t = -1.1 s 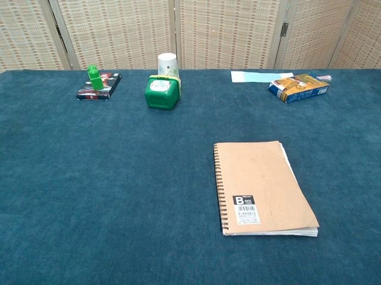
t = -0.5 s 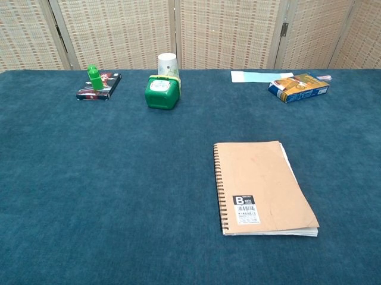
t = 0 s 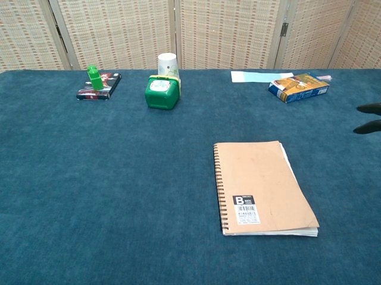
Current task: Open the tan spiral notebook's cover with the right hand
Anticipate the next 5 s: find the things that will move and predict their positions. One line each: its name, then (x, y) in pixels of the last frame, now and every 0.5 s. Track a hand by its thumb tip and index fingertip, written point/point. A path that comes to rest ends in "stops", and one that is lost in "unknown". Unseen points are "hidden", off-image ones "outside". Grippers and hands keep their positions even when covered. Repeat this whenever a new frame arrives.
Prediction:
tan spiral notebook: (261, 188) (261, 188) (261, 188) (260, 188) (260, 188) (258, 185) (254, 182) (240, 181) (221, 183) (217, 188) (217, 188)
five-fingered robot hand: (380, 191)/(354, 131) (350, 213)/(307, 152) (326, 217)/(289, 159) (315, 214)/(280, 158) (307, 213)/(272, 157) (300, 204)/(260, 148) (274, 185)/(230, 129) (223, 167)/(183, 104) (178, 167)/(145, 101) (192, 162)/(161, 98) (228, 146)/(194, 77)

